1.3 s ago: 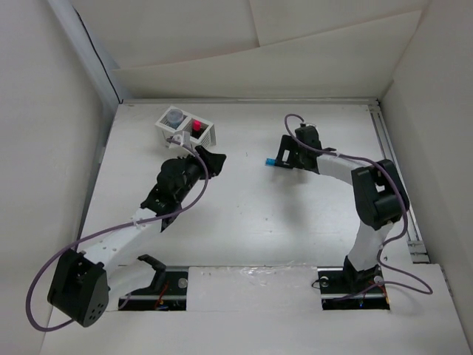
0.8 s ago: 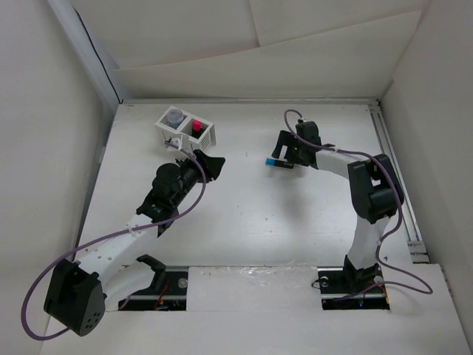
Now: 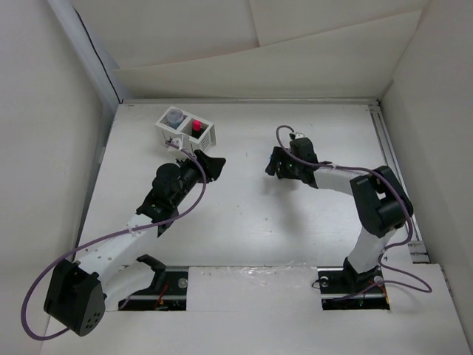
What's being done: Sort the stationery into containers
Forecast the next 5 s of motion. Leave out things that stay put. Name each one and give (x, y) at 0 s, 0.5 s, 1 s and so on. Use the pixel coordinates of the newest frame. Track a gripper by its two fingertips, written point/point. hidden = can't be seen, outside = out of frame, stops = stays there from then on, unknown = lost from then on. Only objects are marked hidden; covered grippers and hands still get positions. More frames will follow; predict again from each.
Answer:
black highlighter with blue cap: (279, 164) hidden hidden (252, 176) (244, 181) (236, 183) (234, 181) (226, 166) hidden hidden hidden
robot's left gripper: (215, 158)/(224, 158) (215, 158)/(224, 158) (216, 159)/(225, 159) (216, 163)/(226, 163) (224, 169)/(235, 169) (227, 173)/(236, 172) (235, 168)/(238, 167) (227, 164)/(231, 163) (195, 119)/(199, 117) (179, 109)/(183, 106) (175, 112)/(179, 109)
robot's right gripper: (266, 171)/(284, 173) (272, 172)/(280, 173) (272, 169)/(278, 170) (271, 178)/(277, 179) (243, 189)/(249, 188) (236, 190)/(242, 189) (233, 189)/(239, 187) (228, 184)/(249, 177) (252, 184)/(273, 179) stops

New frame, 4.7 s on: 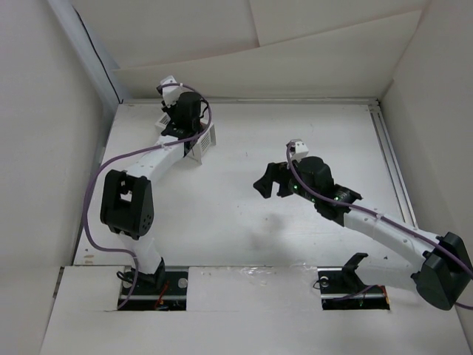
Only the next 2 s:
robot's left gripper: (176, 110)/(180, 107) (176, 114)/(180, 112) (181, 114)/(188, 110) (165, 114)/(190, 97) (158, 164)/(179, 147)
robot's right gripper: (254, 184)/(274, 179) (255, 183)/(275, 178) (255, 183)/(274, 178) (258, 182)/(277, 177) (262, 177)/(282, 174)

